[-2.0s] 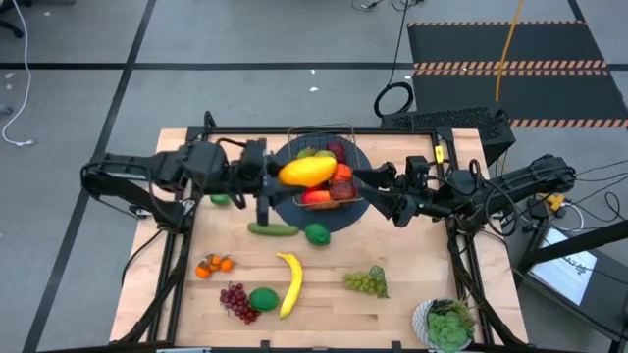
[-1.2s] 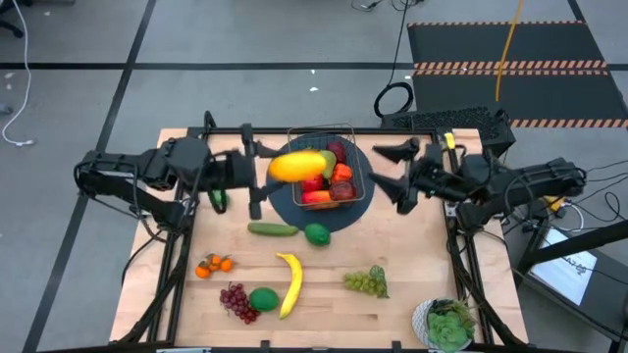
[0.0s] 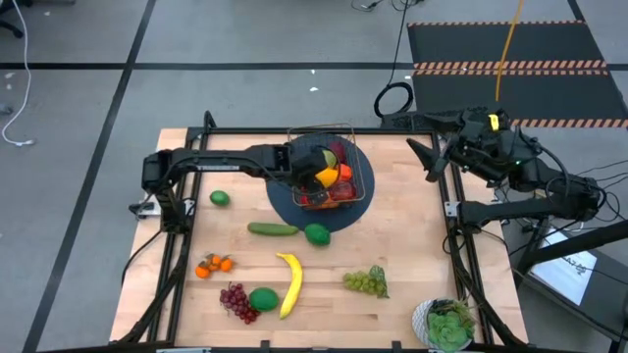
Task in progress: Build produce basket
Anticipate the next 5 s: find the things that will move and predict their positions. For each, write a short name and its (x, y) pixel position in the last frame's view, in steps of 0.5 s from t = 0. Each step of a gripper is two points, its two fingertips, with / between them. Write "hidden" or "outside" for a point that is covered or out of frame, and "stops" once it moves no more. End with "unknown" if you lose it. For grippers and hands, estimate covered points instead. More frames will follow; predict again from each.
yellow mango: (321, 179) (313, 189) stops
robot's left gripper: (315, 176)/(323, 188) (308, 174)/(321, 188) (291, 165)/(299, 175) (275, 197)/(278, 203) (269, 234)/(272, 240) (269, 272)/(273, 276) (268, 275)/(278, 280) (272, 272)/(281, 276) (285, 272)/(295, 277) (289, 279)/(305, 285) (293, 279)/(302, 283)
robot's right gripper: (407, 138)/(420, 117) (399, 141)/(411, 122) (374, 165)/(377, 161) (344, 210)/(351, 207) (336, 228)/(346, 223) (337, 235)/(346, 229) (346, 258)/(351, 244) (365, 267)/(368, 249) (387, 273)/(384, 253) (405, 260)/(400, 238) (408, 254)/(404, 232)

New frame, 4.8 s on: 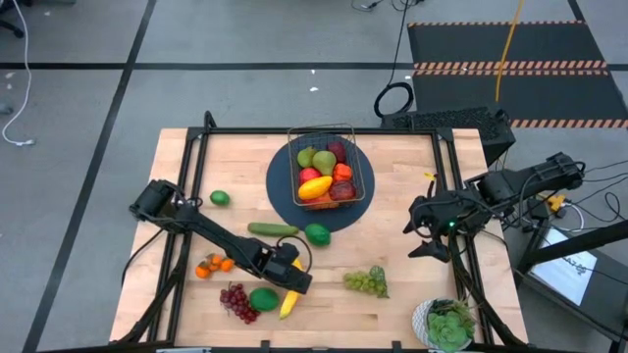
yellow banana: (293, 284) (299, 277) (305, 255) (291, 216) (270, 185) (257, 165) (259, 159) (265, 160) (282, 174) (302, 190) (315, 197)
robot's left gripper: (292, 280)/(305, 285) (301, 276)/(307, 279) (313, 257)/(317, 261) (302, 216)/(303, 223) (274, 183)/(272, 191) (267, 173)/(266, 187) (266, 164)/(268, 179) (272, 164)/(273, 177) (289, 171)/(289, 178) (314, 190)/(312, 196) (322, 198)/(321, 206)
robot's right gripper: (408, 256)/(404, 234) (404, 249)/(403, 227) (390, 234)/(395, 217) (364, 222)/(370, 209) (339, 225)/(345, 217) (335, 223)/(338, 216) (336, 209)/(338, 201) (342, 199)/(344, 185) (341, 199)/(343, 183) (333, 211)/(333, 193) (324, 223)/(323, 207)

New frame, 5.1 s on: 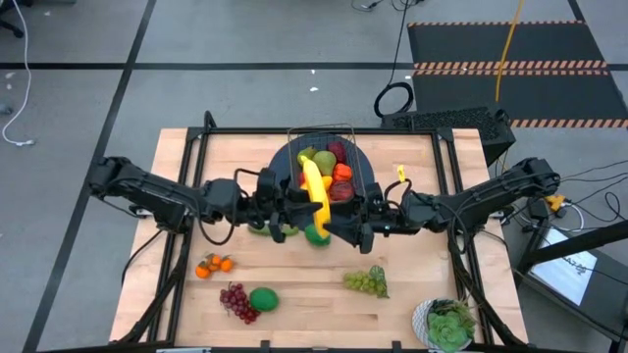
yellow banana: (317, 197) (317, 192) (314, 179) (327, 146) (330, 139) (322, 152) (315, 162) stops
robot's left gripper: (324, 197)/(323, 205) (324, 193)/(323, 202) (323, 179)/(326, 192) (303, 165)/(314, 177) (297, 171)/(305, 178) (298, 171)/(306, 176) (297, 177)/(304, 182) (264, 201)/(271, 210) (257, 217)/(258, 233) (257, 216)/(258, 239) (256, 222)/(256, 238)
robot's right gripper: (323, 224)/(323, 208) (323, 216)/(323, 207) (321, 204)/(320, 198) (335, 163)/(334, 157) (338, 158)/(341, 152) (329, 169)/(333, 165) (327, 171)/(334, 164) (333, 162)/(339, 156) (335, 197)/(342, 193) (337, 220)/(341, 217) (333, 222)/(338, 218)

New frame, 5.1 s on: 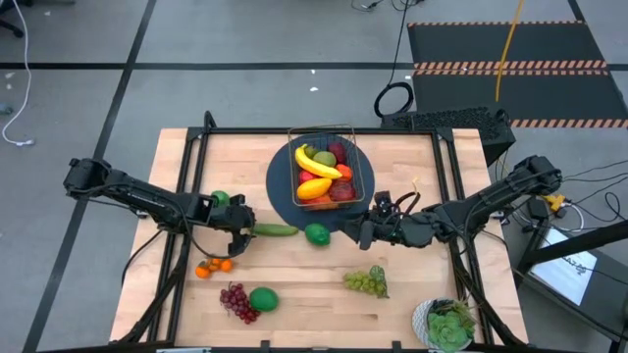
green cucumber: (273, 229) (278, 230) (285, 230) (295, 227) (306, 216) (309, 213) (310, 212) (310, 213) (310, 213) (311, 213) (318, 210)
robot's left gripper: (256, 222)/(256, 237) (259, 227)/(259, 236) (268, 230)/(268, 237) (278, 221)/(278, 229) (285, 214)/(286, 222) (290, 215)/(291, 223) (290, 213)/(291, 221) (290, 213)/(291, 222) (291, 213)/(292, 221) (290, 210)/(292, 222) (262, 190)/(268, 208)
robot's right gripper: (333, 220)/(338, 215) (324, 216)/(327, 208) (331, 197)/(333, 189) (334, 201)/(333, 186) (331, 212)/(327, 190) (327, 217)/(323, 195) (322, 211)/(320, 199) (322, 217)/(321, 209) (321, 217)/(321, 204) (322, 216)/(322, 209) (332, 213)/(332, 207)

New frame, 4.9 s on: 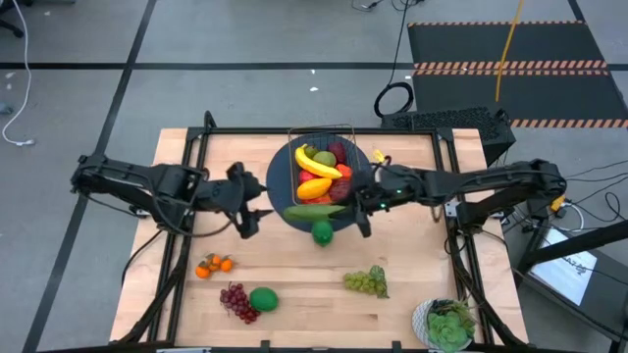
green cucumber: (317, 212) (324, 203) (330, 192) (341, 196) (346, 196) (342, 189) (337, 181) (334, 170) (341, 154) stops
robot's left gripper: (269, 190)/(274, 211) (250, 192)/(254, 204) (255, 193)/(259, 204) (255, 194)/(261, 204) (260, 195)/(266, 203) (260, 195)/(266, 203) (260, 196)/(266, 203) (260, 200)/(266, 208) (260, 197)/(266, 206) (261, 192)/(267, 199) (260, 185)/(267, 192)
robot's right gripper: (329, 214)/(329, 207) (342, 202)/(341, 199) (345, 191)/(343, 191) (360, 191)/(357, 193) (366, 191)/(360, 188) (365, 192)/(359, 184) (352, 187)/(349, 177) (346, 176)/(346, 167) (352, 162)/(357, 155) (341, 157)/(346, 153) (339, 155)/(347, 149)

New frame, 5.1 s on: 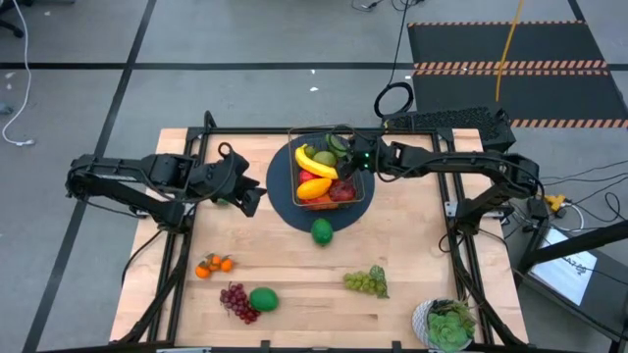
green avocado: (263, 299) (263, 299) (263, 299) (263, 299) (263, 299) (263, 299) hidden hidden (300, 241) (311, 230) (314, 223)
robot's left gripper: (260, 184)/(267, 190) (258, 190)/(265, 197) (260, 218)/(266, 226) (260, 276)/(262, 290) (265, 284)/(260, 315) (268, 286)/(264, 315) (271, 283)/(270, 304) (280, 267)/(289, 286) (303, 240)/(314, 249) (317, 229)/(324, 234) (321, 217)/(326, 230)
robot's right gripper: (336, 158)/(346, 151) (336, 162)/(346, 154) (347, 207)/(352, 196) (350, 228)/(355, 216) (355, 245)/(358, 231) (364, 265)/(363, 249) (372, 277)/(368, 261) (373, 273)/(370, 255) (370, 266)/(368, 248) (368, 256)/(367, 241) (367, 254)/(367, 240)

